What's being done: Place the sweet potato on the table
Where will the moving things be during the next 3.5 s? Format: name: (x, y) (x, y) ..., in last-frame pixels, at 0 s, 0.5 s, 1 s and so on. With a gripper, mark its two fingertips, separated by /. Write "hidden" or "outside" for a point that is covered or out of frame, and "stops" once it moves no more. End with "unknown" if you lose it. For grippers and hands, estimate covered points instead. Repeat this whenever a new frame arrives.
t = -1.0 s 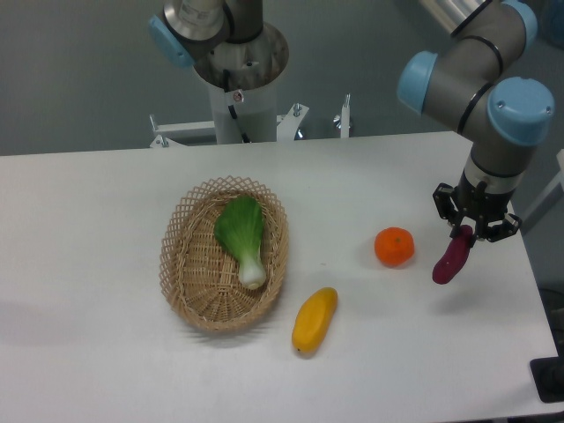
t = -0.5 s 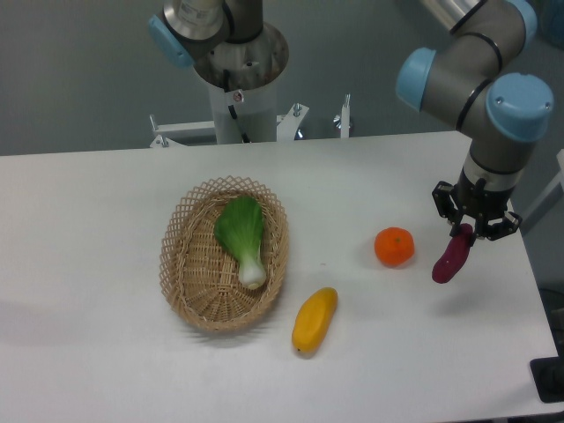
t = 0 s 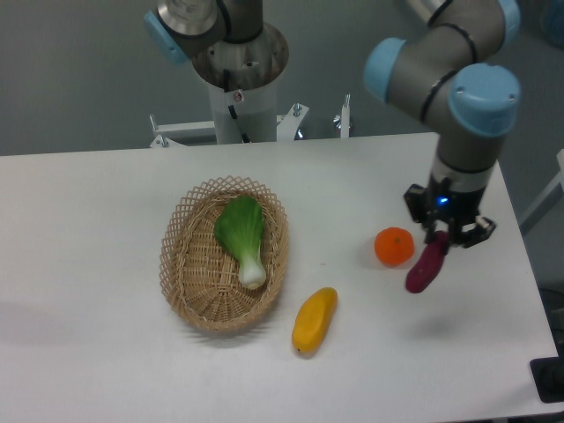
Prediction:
purple sweet potato: (427, 262) (351, 287) (259, 303) (156, 309) (106, 302) (93, 301) (101, 312) (109, 323)
gripper: (444, 246)/(442, 245) (363, 272)/(362, 271) (276, 287)/(275, 286) (170, 294)/(170, 293) (118, 289)/(117, 288) (108, 293)/(102, 284) (139, 303)/(112, 265) (278, 297)/(236, 267)

